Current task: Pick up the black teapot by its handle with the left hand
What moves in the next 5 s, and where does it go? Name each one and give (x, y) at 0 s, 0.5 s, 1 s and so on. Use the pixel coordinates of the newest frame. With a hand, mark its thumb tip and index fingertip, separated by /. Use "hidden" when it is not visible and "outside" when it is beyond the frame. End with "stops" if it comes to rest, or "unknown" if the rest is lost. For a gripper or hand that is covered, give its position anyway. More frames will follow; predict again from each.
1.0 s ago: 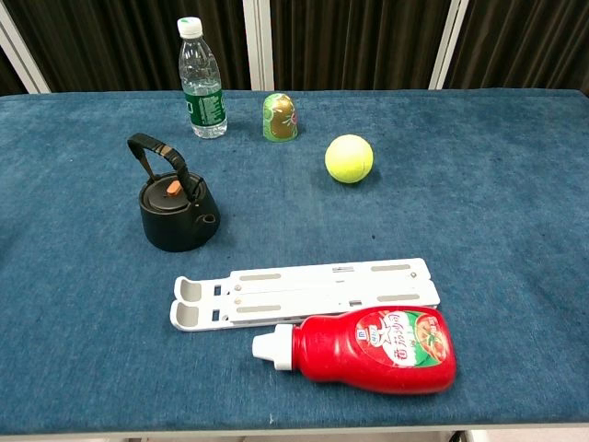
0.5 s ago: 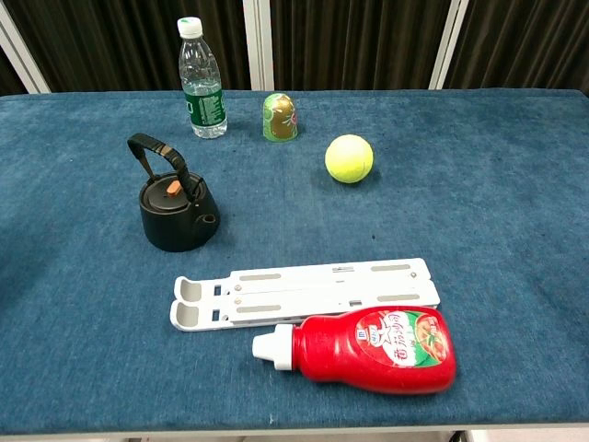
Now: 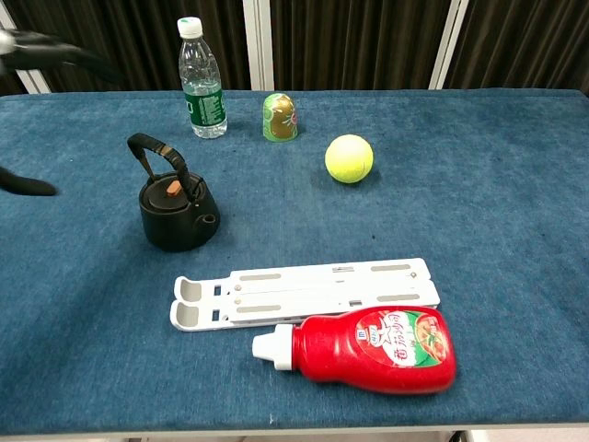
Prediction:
black teapot: (177, 202) (177, 202) (177, 202) (177, 202) (177, 203) (173, 203) (155, 193) (135, 174) (114, 163) (106, 164) (98, 167)
left robot hand: (55, 191)/(121, 78) (147, 193)/(179, 134) (160, 208)/(180, 161) (162, 216)/(155, 177) (164, 230)/(138, 187) (171, 223)/(129, 180) (190, 146)/(118, 153) (176, 100)/(98, 127) (156, 110)/(85, 117) (145, 120)/(76, 120) (131, 129)/(68, 124)

